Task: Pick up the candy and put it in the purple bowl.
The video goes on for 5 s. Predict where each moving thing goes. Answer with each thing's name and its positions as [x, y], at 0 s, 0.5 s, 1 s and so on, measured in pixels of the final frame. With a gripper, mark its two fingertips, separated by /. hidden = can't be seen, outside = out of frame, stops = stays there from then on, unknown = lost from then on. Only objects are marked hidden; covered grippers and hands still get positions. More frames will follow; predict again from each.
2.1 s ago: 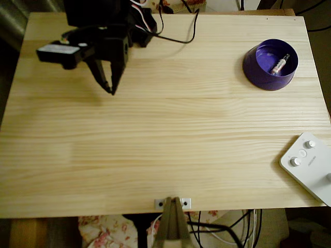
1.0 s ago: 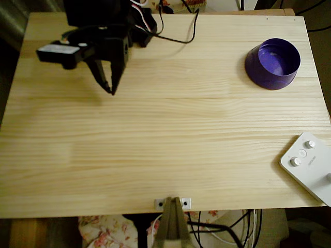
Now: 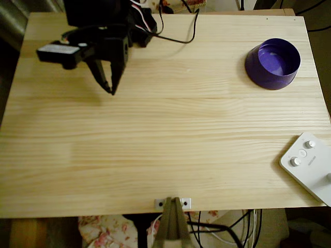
gripper: [113, 94]/[113, 94] [113, 94]/[113, 94] [113, 94]/[113, 94] [113, 94]/[113, 94] [119, 95]/[119, 95] [121, 95]/[121, 95] [134, 85]/[134, 85] [173, 76]/[173, 76] [190, 62]/[185, 62] [215, 52]/[211, 52] [218, 52]/[214, 52]

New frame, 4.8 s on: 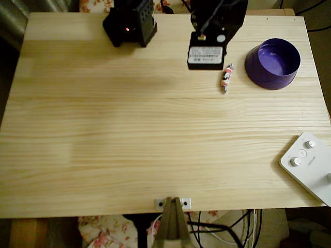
gripper: [217, 53]/[214, 53] [216, 53]/[212, 52] [227, 64]/[219, 61] [244, 66]/[235, 64] [247, 68]/[237, 65] [246, 70]/[236, 68] [243, 76]/[233, 72] [236, 77]/[225, 73] [230, 81]/[220, 77] [229, 84]/[221, 81] [229, 85]/[224, 83]

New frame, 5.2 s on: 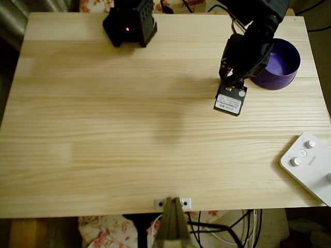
wrapped candy: [229, 78] [230, 75] [231, 72] [240, 67] [266, 52] [290, 39] [292, 46] [281, 65] [279, 69] stops
gripper: [229, 85]/[224, 83] [228, 88]/[223, 86] [232, 83]/[227, 81] [243, 75]/[236, 74] [265, 49]/[258, 53] [292, 43]/[287, 48] [299, 40]/[295, 46] [295, 42]/[286, 54] [289, 45]/[289, 46] [244, 65]/[244, 65] [165, 84]/[165, 84]

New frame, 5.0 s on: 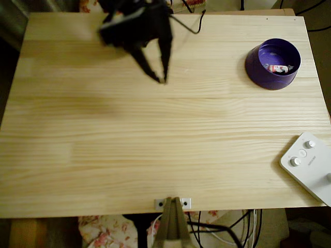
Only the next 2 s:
gripper: [165, 84]/[165, 84] [134, 94]/[134, 94] [126, 94]/[126, 94] stops

